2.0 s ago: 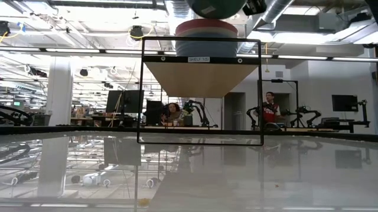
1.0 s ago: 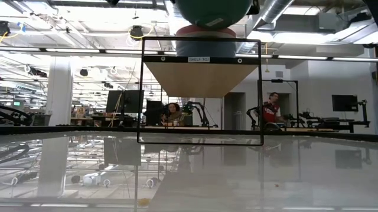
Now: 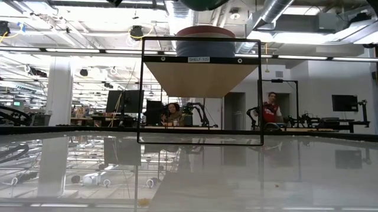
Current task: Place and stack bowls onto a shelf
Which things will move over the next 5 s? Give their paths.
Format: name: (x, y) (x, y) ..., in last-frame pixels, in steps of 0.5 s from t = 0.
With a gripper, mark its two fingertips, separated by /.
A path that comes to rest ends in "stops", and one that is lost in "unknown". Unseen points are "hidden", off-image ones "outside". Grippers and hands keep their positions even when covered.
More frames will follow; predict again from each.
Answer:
green bowl: (201, 1) (194, 1) (198, 2) (197, 11) (204, 24) (205, 16) (204, 23) (204, 29) stops
robot's left gripper: outside (177, 3)/(177, 3) (183, 8)/(183, 8) (177, 24)/(177, 24) (182, 43)/(182, 43) (183, 27)/(183, 27) (182, 26)/(176, 31) (177, 9)/(170, 16) (182, 2)/(182, 2) outside (187, 13)/(187, 13)

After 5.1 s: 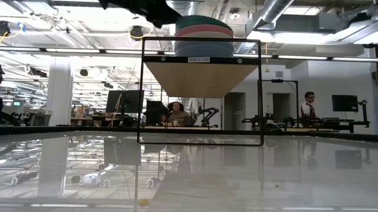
robot's left gripper: (186, 19)/(186, 19) outside outside outside outside (97, 25)/(97, 25) (96, 33)/(96, 33) (84, 40)/(84, 40) (71, 37)/(71, 37) (77, 41)/(77, 41) (77, 41)/(77, 41)
robot's right gripper: outside outside outside outside outside (306, 4)/(297, 22) (298, 28)/(291, 42) (295, 46)/(289, 56) (295, 58)/(289, 67) stops

